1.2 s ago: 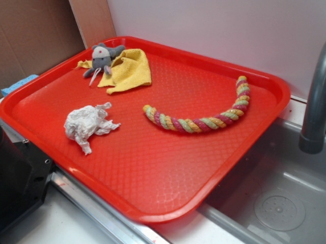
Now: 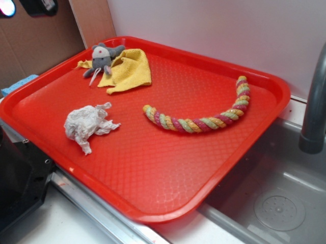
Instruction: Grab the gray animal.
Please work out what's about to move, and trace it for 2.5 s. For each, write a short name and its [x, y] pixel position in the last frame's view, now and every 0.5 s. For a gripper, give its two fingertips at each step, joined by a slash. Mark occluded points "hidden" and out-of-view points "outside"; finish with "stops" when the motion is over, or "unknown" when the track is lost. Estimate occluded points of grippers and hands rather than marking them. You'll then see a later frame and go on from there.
gray plush mouse: [103, 59] [103, 59] [103, 59] [104, 58] [104, 56] [88, 46]
robot's right gripper: [12, 15]/[47, 14] [40, 35]/[74, 34] [73, 53]/[105, 51] [97, 62]/[125, 60] [100, 61]/[121, 61] [82, 47]/[105, 46]

